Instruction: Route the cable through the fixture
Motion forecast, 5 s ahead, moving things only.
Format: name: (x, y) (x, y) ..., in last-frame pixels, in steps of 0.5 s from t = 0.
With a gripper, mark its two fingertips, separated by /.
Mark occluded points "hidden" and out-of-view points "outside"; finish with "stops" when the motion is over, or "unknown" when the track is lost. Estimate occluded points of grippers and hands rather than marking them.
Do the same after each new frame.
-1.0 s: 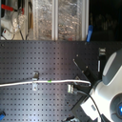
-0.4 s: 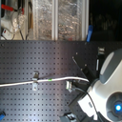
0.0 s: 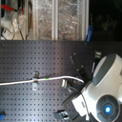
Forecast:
white cable with green marker: (45, 79) (41, 79) (38, 79) (38, 79) (37, 80) (36, 80) (36, 80) (36, 80) (36, 80) (33, 81) (33, 82)
robot's right gripper: (83, 51)/(84, 51) (78, 52)/(79, 51) (75, 51)/(75, 50) (70, 50)/(71, 49) (70, 48)/(71, 48) (68, 47)/(69, 46) (69, 47)/(70, 46) (69, 45)/(70, 44) (69, 44)/(70, 43) (64, 42)/(65, 42) (68, 45)/(69, 44)

